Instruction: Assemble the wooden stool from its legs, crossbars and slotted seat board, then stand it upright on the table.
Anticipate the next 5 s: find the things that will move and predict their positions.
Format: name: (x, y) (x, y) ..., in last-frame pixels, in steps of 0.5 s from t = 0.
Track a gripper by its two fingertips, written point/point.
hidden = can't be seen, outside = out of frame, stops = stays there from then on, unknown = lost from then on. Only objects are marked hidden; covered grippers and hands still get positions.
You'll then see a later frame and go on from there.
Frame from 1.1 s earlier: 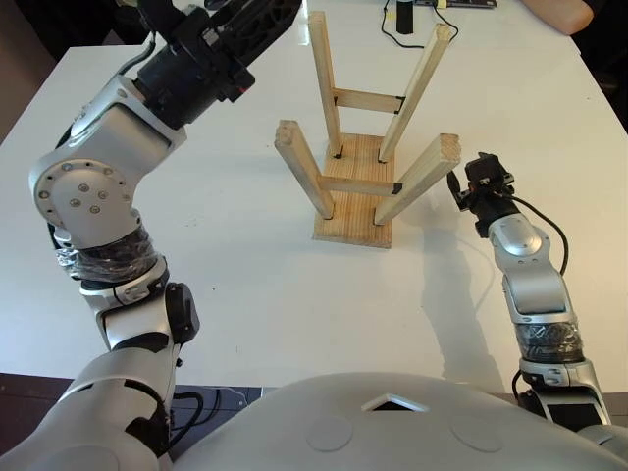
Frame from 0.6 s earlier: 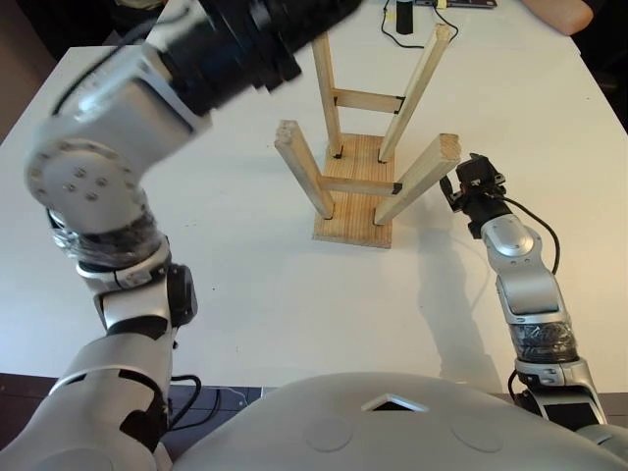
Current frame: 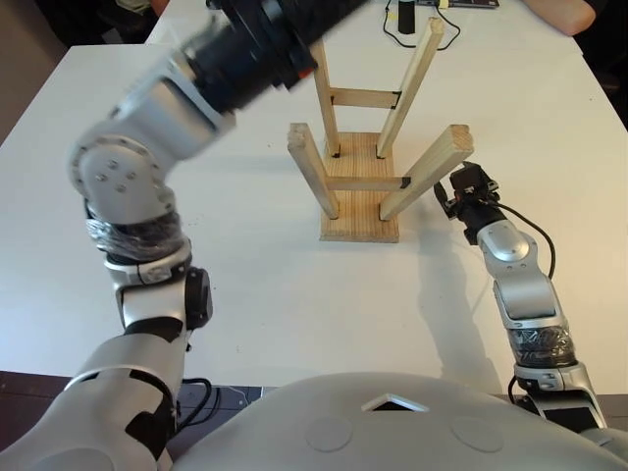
wooden stool: (366, 147) (361, 154) (334, 189) (325, 183) (325, 183) (326, 183) (339, 181) (379, 163) (366, 185) (360, 202) (362, 204)
left gripper: outside (287, 86)/(307, 101) (405, 181)/(419, 206) (366, 153)/(384, 176) (289, 229)/(291, 259) (221, 197)/(234, 215) (252, 215)/(261, 235) (266, 218)/(277, 237) (260, 215)/(269, 239) (256, 246)/(262, 268) (264, 253)/(269, 276)
right gripper: (463, 162)/(435, 181) (454, 195)/(430, 214) (416, 204)/(404, 232) (433, 192)/(416, 219) (432, 206)/(412, 229) (417, 234)/(402, 259) (416, 239)/(403, 266) (462, 227)/(445, 255) (478, 212)/(460, 244) (458, 247)/(446, 279) (444, 257)/(434, 289)

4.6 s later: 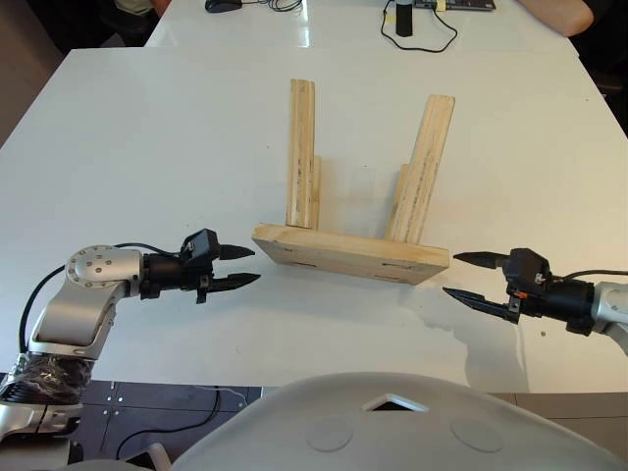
wooden stool: (359, 204) (363, 204) (366, 203) (368, 204) (369, 204) (379, 185) (381, 99) (387, 31) (369, 60) (362, 63) (362, 63)
left gripper: (255, 253)/(261, 276) (266, 254)/(272, 276) (278, 254)/(282, 277) (288, 255)/(292, 278) (291, 260)/(296, 278) (274, 236)/(279, 254) (238, 124)/(257, 132) (288, 38)/(296, 31) (289, 61)/(301, 56) (258, 118)/(292, 120) (260, 162)/(293, 168)
right gripper: (452, 256)/(443, 288) (441, 258)/(432, 289) (431, 260)/(421, 289) (422, 262)/(412, 288) (423, 269)/(415, 288) (438, 270)/(429, 289) (465, 187)/(451, 195) (499, 31)/(502, 15) (460, 67)/(457, 56) (483, 120)/(463, 109) (475, 173)/(446, 171)

